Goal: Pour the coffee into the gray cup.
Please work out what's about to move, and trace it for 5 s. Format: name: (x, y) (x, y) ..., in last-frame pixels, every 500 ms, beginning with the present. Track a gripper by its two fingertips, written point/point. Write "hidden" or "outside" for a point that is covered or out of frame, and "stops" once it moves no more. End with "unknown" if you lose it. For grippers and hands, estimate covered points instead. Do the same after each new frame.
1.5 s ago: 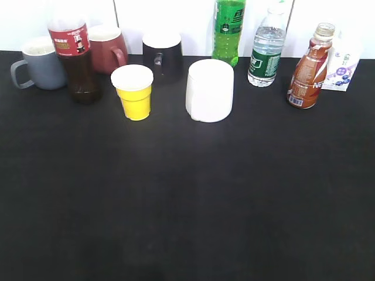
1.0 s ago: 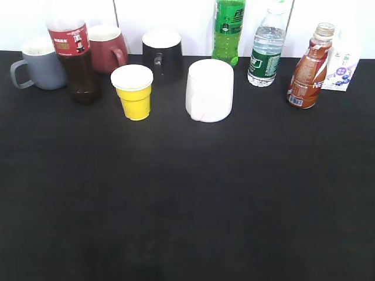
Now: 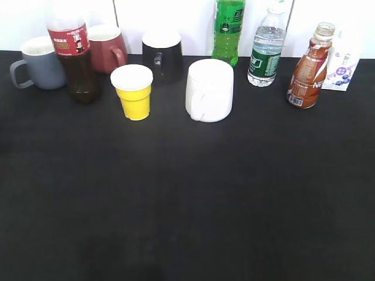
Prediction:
gray mug: (42, 63) (41, 63) (41, 63) (39, 63) (17, 70) (47, 105) (105, 138) (147, 136) (149, 136) stops
brown Nescafe coffee bottle: (310, 69) (310, 69) (310, 69) (310, 69) (310, 69) (310, 69) (310, 69) (310, 69) (311, 69) (312, 68) (299, 64)
robot's left gripper: outside outside/(11, 81) outside/(22, 73) (16, 69)/(20, 69) outside outside/(0, 89) (81, 107)/(84, 109) (126, 104)/(129, 106) stops
robot's right gripper: outside outside outside outside outside outside outside outside (324, 87)/(356, 86) (294, 83)/(325, 83) (288, 78)/(313, 73)

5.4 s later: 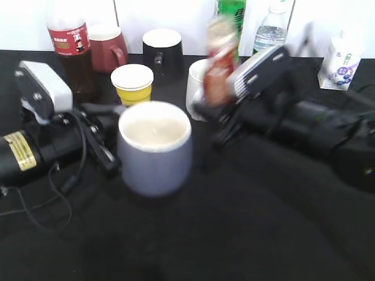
brown Nescafe coffee bottle: (221, 68) (204, 78) (204, 77) (204, 77) (204, 77) (204, 77) (203, 77) (203, 76) (203, 76) (203, 76) (206, 72)
robot's right gripper: (199, 105)/(222, 86) (197, 95)/(215, 64) (207, 76)/(220, 41) (210, 74)/(217, 40) (210, 74)/(217, 40) (210, 74)/(217, 40) (211, 73)/(216, 39) (211, 72)/(216, 39) (211, 69)/(217, 35) stops

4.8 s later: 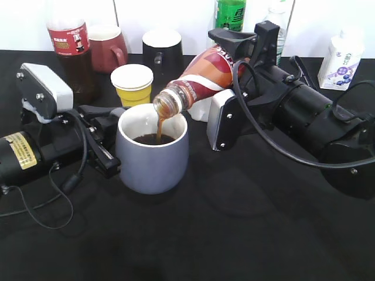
gray mug: (151, 148) (148, 138) (145, 129) (85, 96) (17, 65) (24, 59) (43, 60) stops
brown Nescafe coffee bottle: (203, 76) (212, 63) (222, 50) (226, 46) (226, 46) (231, 43) (236, 39) (281, 36) (328, 42) (309, 59) (308, 64)
robot's left gripper: (130, 113)/(133, 115) (130, 113)/(133, 115) (129, 106)/(132, 108) (51, 79)/(54, 79) outside outside (16, 63)/(25, 63) outside outside/(0, 40) outside/(7, 42) outside/(4, 38)
robot's right gripper: (211, 68)/(216, 35) (210, 69)/(218, 34) (202, 68)/(226, 39) (199, 67)/(227, 46) (199, 67)/(227, 46) (204, 64)/(233, 44) (211, 62)/(241, 44) (239, 52)/(272, 41) (311, 59)/(343, 57) (292, 83)/(319, 83) (288, 86)/(319, 86)

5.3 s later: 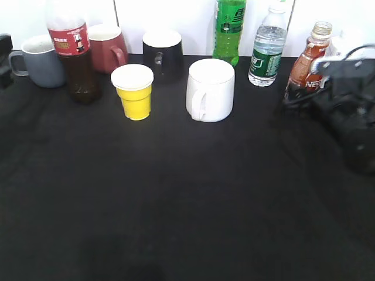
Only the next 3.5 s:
robot's left gripper: outside/(5, 40) outside outside outside outside outside stops
robot's right gripper: (295, 91)/(327, 89) (301, 141)/(337, 145) outside outside outside outside stops

